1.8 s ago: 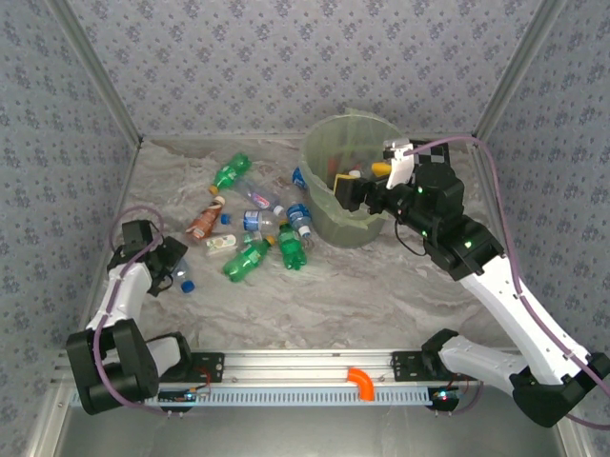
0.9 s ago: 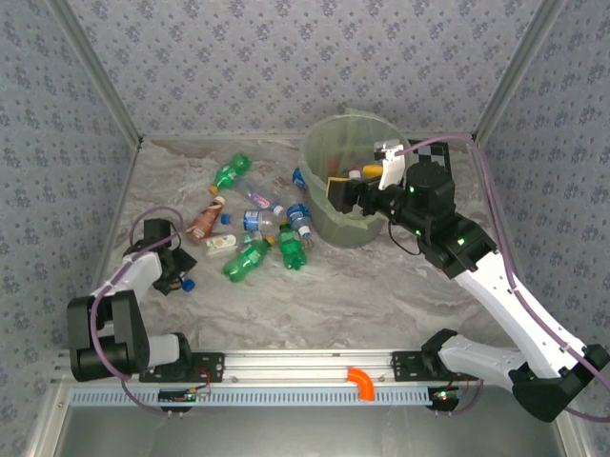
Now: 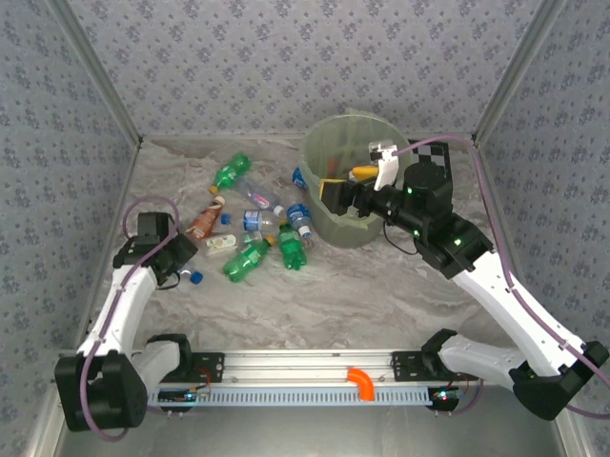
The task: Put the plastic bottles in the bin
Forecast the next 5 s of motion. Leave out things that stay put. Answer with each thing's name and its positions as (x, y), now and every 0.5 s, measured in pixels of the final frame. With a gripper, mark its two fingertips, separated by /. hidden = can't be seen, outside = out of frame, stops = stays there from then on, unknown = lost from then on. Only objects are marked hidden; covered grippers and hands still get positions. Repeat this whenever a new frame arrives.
clear bottle with blue cap: (178, 263) (178, 263) (177, 259) (182, 227) (255, 193) (274, 206) (280, 209) (294, 198) (344, 155) (346, 166) (332, 175)
robot's left gripper: (165, 270)/(185, 250) (171, 278)/(190, 258) (172, 273)/(186, 259) (183, 239)/(199, 229) (246, 209)/(265, 213) (268, 213)/(286, 223) (272, 215)/(289, 226) (254, 205)/(288, 224) (222, 212)/(260, 222) (208, 226)/(246, 228) (208, 243)/(242, 240)
robot's right gripper: (323, 181)/(354, 172) (323, 181)/(354, 172) (323, 182)/(354, 172) (316, 185)/(346, 176) (302, 179)/(324, 171) (277, 184)/(297, 177) (268, 188)/(284, 184) (288, 173)/(301, 171) (355, 113)/(375, 114) (339, 127)/(375, 127) (337, 134)/(376, 130)

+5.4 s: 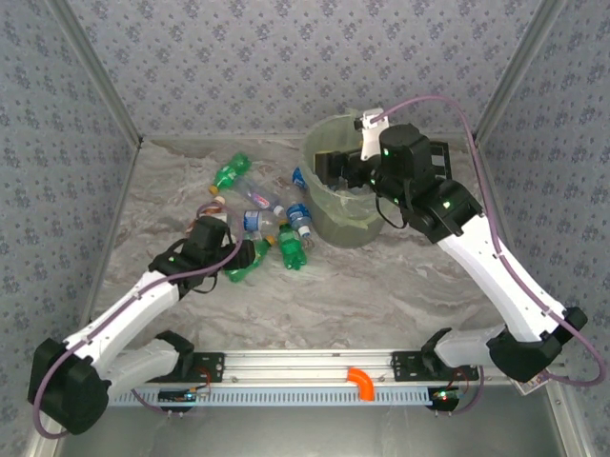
green soda bottle: (249, 260) (252, 260) (256, 262) (259, 256) (257, 241) (253, 224) (256, 218) (254, 218) (299, 188) (356, 149) (354, 174)
robot's left gripper: (218, 251)/(247, 248) (230, 261)/(254, 259) (241, 266)/(263, 266) (249, 270)/(267, 272) (245, 263)/(264, 264) (244, 238)/(263, 241) (250, 236)/(268, 242) (250, 234)/(267, 242) (237, 229)/(267, 241) (223, 230)/(255, 240) (222, 233)/(254, 242)
robot's right gripper: (322, 154)/(361, 145) (320, 160)/(360, 149) (317, 160)/(355, 149) (311, 170)/(349, 157) (309, 171)/(346, 161) (300, 177)/(321, 171) (255, 191)/(271, 187) (250, 192)/(259, 190) (269, 179)/(277, 177) (371, 110)/(382, 110) (353, 140)/(363, 138)

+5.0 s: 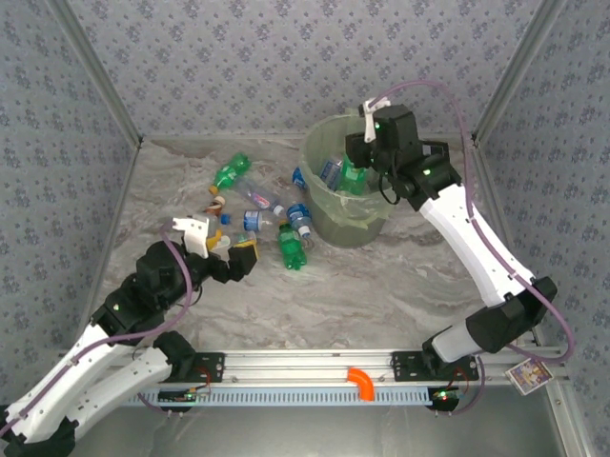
green soda bottle: (354, 174) (347, 195) (346, 199) (345, 202) stops
green soda bottle: (291, 246) (291, 246) (291, 246) (291, 246) (290, 247) (287, 250) (284, 253) (281, 248) (277, 228) (266, 215) (272, 211)
robot's left gripper: (222, 233)/(254, 242) (219, 235)/(252, 244) (223, 240)/(257, 246) (247, 254)/(275, 248) (272, 250)/(298, 243) (275, 255)/(299, 248) (270, 258)/(289, 254) (268, 264)/(286, 260) (265, 250)/(284, 248) (259, 232)/(277, 237) (257, 230)/(273, 237)
robot's right gripper: (353, 139)/(364, 138) (337, 170)/(359, 165) (338, 166)/(376, 159) (351, 163)/(391, 155) (362, 172)/(404, 164) (358, 176)/(398, 167) (353, 182)/(393, 174) (345, 184)/(384, 175) (338, 182)/(376, 174) (313, 171)/(333, 168) (267, 183)/(283, 180)

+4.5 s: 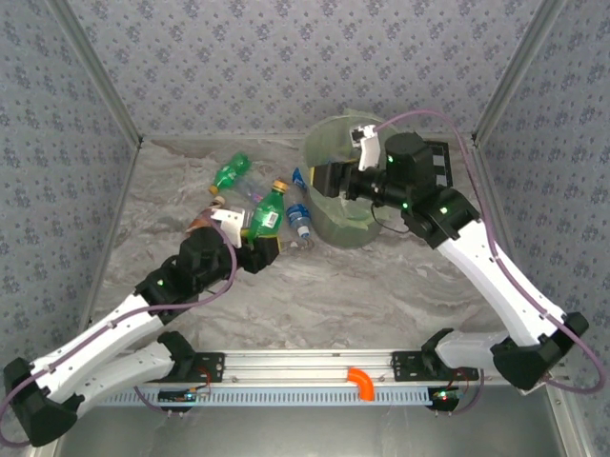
green soda bottle: (266, 215) (272, 211) (279, 207) (294, 198) (346, 171) (352, 182) (347, 192) (347, 192) hidden hidden hidden
robot's left gripper: (259, 232)/(277, 237) (257, 230)/(273, 237) (255, 231)/(272, 238) (238, 226)/(267, 235) (233, 231)/(263, 238) (222, 236)/(254, 240) (207, 244)/(240, 236) (198, 237)/(227, 222) (202, 234)/(228, 219) (208, 248)/(232, 233) (203, 246)/(229, 230)
robot's right gripper: (312, 171)/(332, 168) (267, 183)/(283, 180) (262, 187)/(270, 186) (314, 151)/(323, 152) (385, 125)/(395, 127) (346, 150)/(372, 153) (344, 143)/(381, 146) (336, 173)/(371, 166) (337, 182)/(372, 173) (322, 189)/(356, 178) (316, 187)/(350, 176)

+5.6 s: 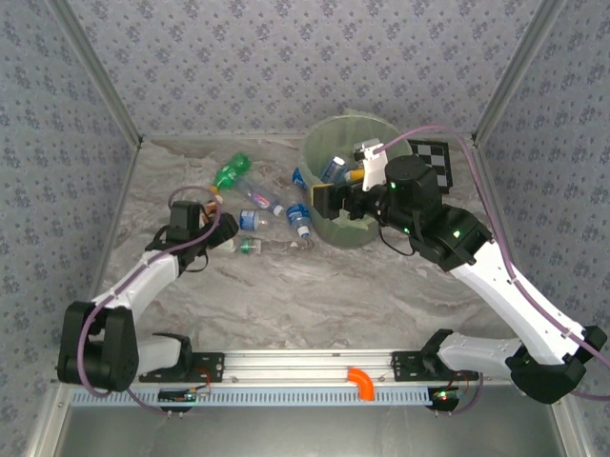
clear bottle with green neck band: (234, 245) (239, 249) (243, 261) (246, 261) (248, 262) (247, 261) (247, 256) (254, 242) (259, 236) (256, 236) (266, 226)
robot's left gripper: (204, 240)/(230, 225) (212, 266)/(238, 250) (201, 255)/(229, 238) (221, 267)/(247, 256) (228, 278)/(255, 273) (231, 272)/(258, 270) (236, 273)/(255, 273) (248, 251)/(265, 253) (254, 242)/(271, 249) (250, 244)/(266, 252) (246, 242)/(267, 252)
robot's right gripper: (316, 187)/(351, 176) (310, 189)/(345, 178) (307, 192)/(342, 179) (307, 193)/(342, 181) (307, 193)/(342, 181) (307, 194)/(341, 181) (308, 193)/(342, 181) (305, 190)/(330, 184) (267, 199)/(285, 194) (256, 201)/(276, 195) (256, 201)/(268, 199)

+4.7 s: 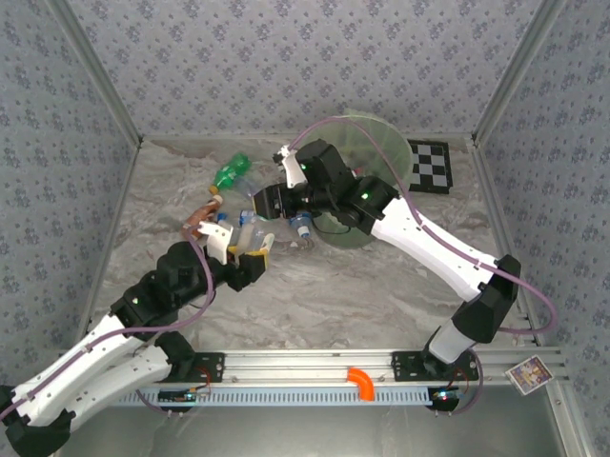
clear bottle with green neck band: (255, 236) (272, 218) (322, 171) (343, 153) (340, 168) (343, 175) stops
robot's left gripper: (249, 244)/(265, 252) (239, 236)/(269, 250) (225, 233)/(256, 245) (214, 238)/(247, 245) (210, 239)/(245, 243) (204, 223)/(240, 218) (184, 221)/(215, 206) (177, 220)/(204, 202) (181, 216)/(205, 200) (195, 233)/(218, 216) (195, 237)/(216, 223)
robot's right gripper: (257, 203)/(272, 199) (261, 198)/(273, 196) (349, 127)/(361, 129) (365, 111)/(379, 114) (335, 129)/(370, 134) (329, 122)/(366, 123) (329, 162)/(365, 157) (337, 174)/(371, 165) (329, 184)/(362, 172) (331, 190)/(364, 178) (329, 189)/(361, 177)

